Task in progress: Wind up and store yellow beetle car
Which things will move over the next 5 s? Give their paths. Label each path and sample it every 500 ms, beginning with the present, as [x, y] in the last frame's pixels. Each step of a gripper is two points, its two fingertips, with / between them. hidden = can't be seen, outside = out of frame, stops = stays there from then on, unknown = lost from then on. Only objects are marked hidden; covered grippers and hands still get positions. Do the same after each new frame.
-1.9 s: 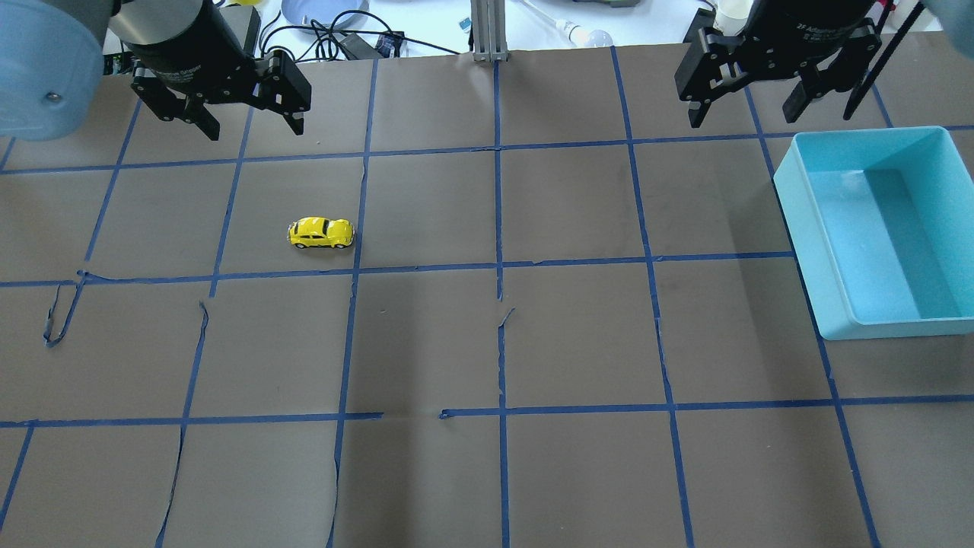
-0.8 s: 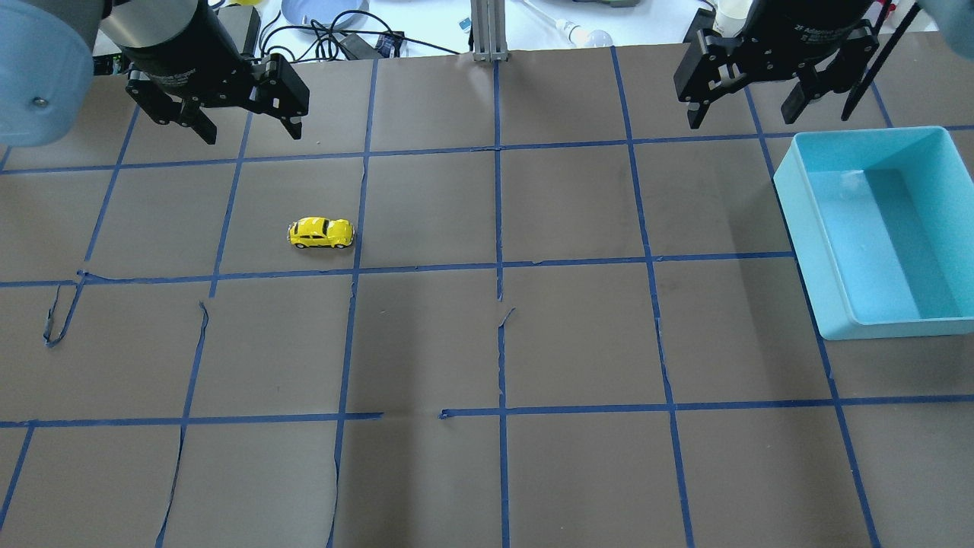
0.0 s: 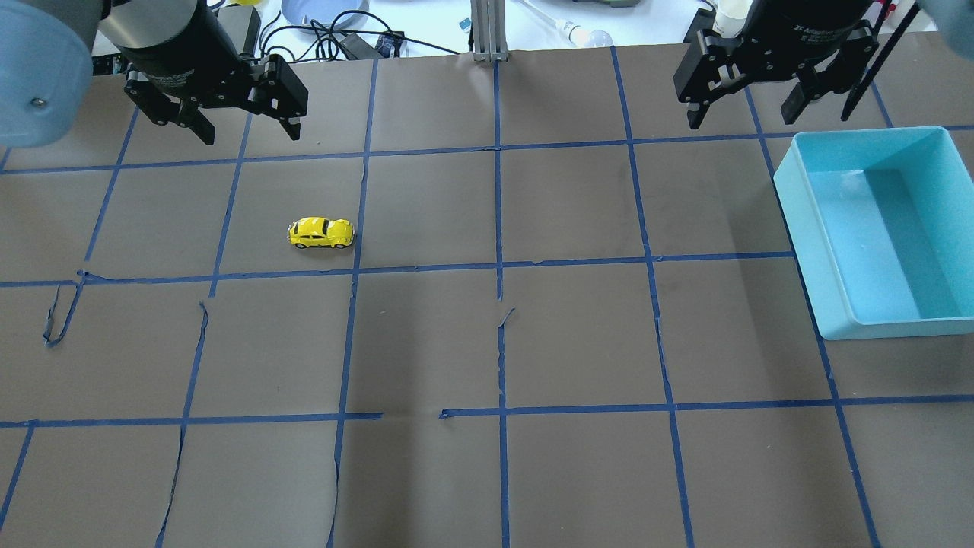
robot's left gripper: [216, 139]/[294, 134] [215, 140]/[293, 135] [213, 149]/[291, 143] [221, 165]/[297, 160] [245, 188]/[313, 191] [259, 187]/[301, 218] [272, 184]/[280, 229] [295, 191]/[288, 236] [305, 198]/[305, 241] [320, 200]/[317, 243] [321, 202]/[319, 246]

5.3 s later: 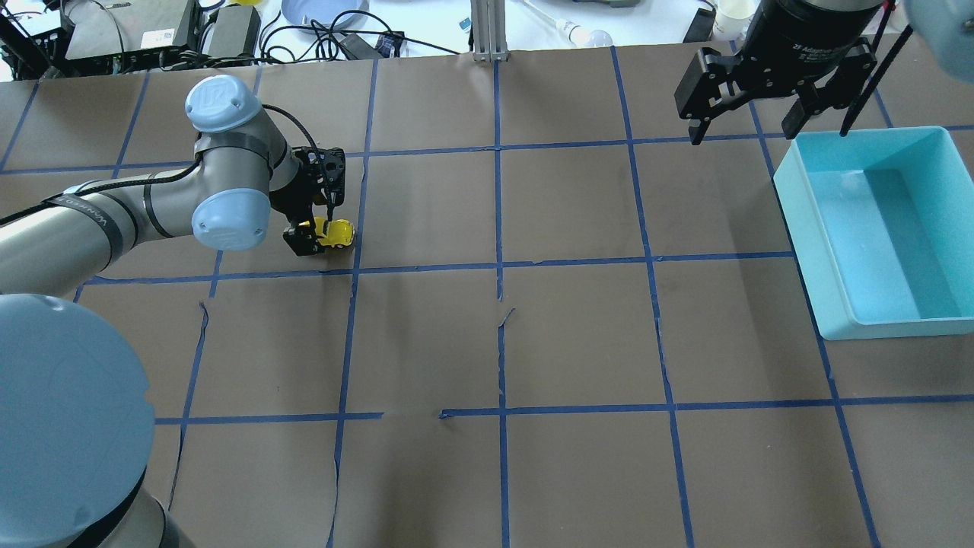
yellow beetle toy car: [321, 233] [321, 233] [313, 233] [289, 234] [269, 237] [250, 240] [301, 235] [517, 211] [619, 199] [689, 190] [738, 184]
robot's left gripper: [321, 205]/[319, 249] [320, 210]/[318, 249] [319, 220]/[317, 240] [292, 221]/[290, 240] [259, 225]/[258, 244] [240, 227]/[240, 250] [235, 208]/[235, 253] [250, 194]/[257, 239] [268, 179]/[291, 222] [262, 174]/[292, 214] [240, 151]/[289, 181]

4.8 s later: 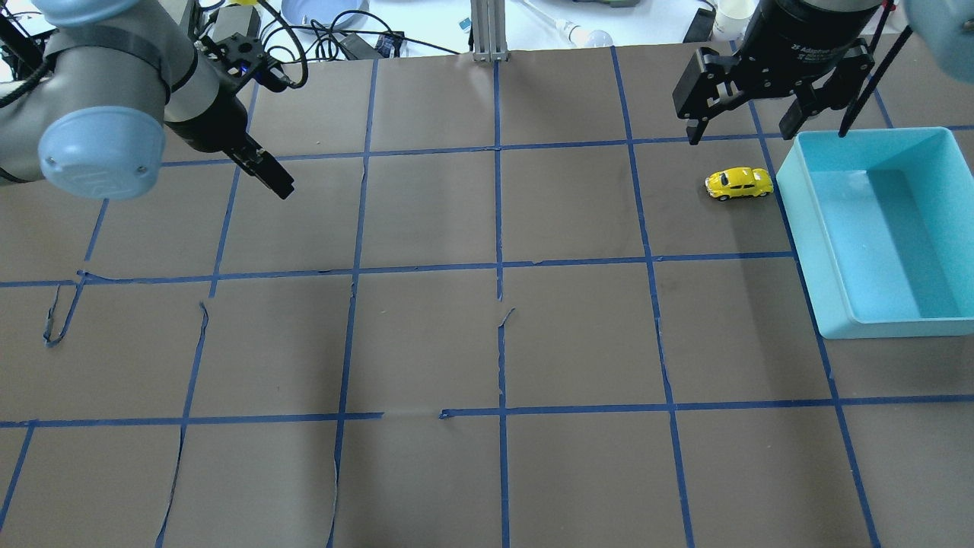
robot's left gripper: [245, 159]/[287, 193] [247, 143]/[310, 164] [229, 148]/[305, 147] [198, 149]/[279, 138] [171, 149]/[252, 137] [174, 150]/[255, 137] stops
robot's right gripper: [694, 138]/[780, 134] [694, 138]/[780, 134] [694, 138]/[780, 134] [693, 141]/[779, 136] [687, 169]/[764, 158] [673, 202]/[739, 186] [663, 224]/[722, 211] [683, 224]/[732, 203] [715, 201]/[752, 168] [736, 185]/[753, 140] [750, 181]/[748, 135]

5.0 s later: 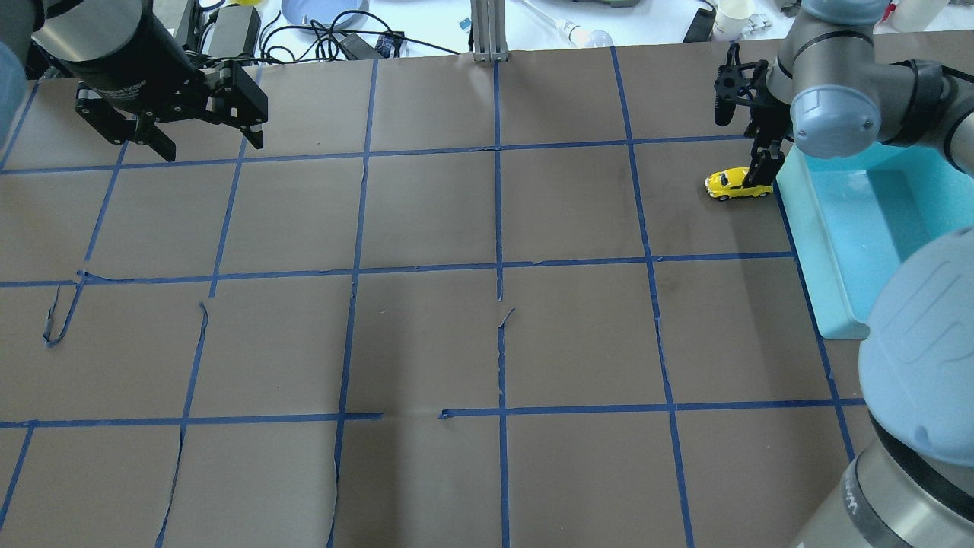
yellow beetle toy car: [738, 184] [738, 184] [738, 184] [738, 184] [740, 183] [744, 171] [750, 151] [784, 150] [862, 165] [905, 222] [889, 241]
robot's right gripper: [750, 181]/[749, 135] [744, 182]/[731, 139] [740, 190]/[724, 148] [741, 196]/[725, 156] [738, 190]/[730, 171] [741, 175]/[734, 154] [746, 157]/[739, 135] [793, 159]/[786, 136] [882, 182]/[874, 159] [912, 229]/[903, 206] [890, 250]/[881, 227]

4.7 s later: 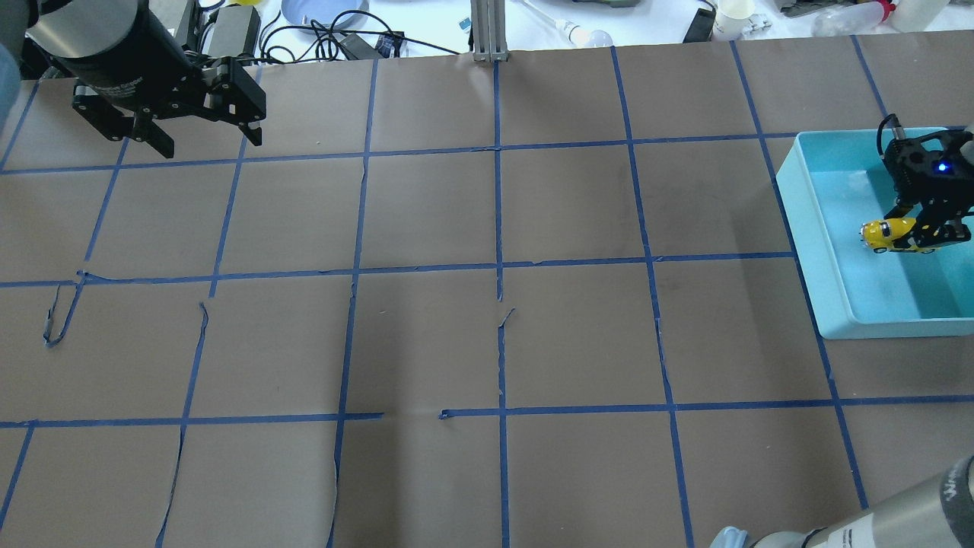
yellow beetle toy car: [896, 234] [884, 245] [879, 249] stops
robot's right gripper: [902, 241]/[893, 218] [886, 254]/[876, 230] [882, 257]/[873, 234] [889, 267]/[871, 224] [909, 253]/[890, 202] [944, 221]/[931, 165] outside outside [860, 158]/[907, 103] [741, 154]/[811, 116] [661, 154]/[745, 142]

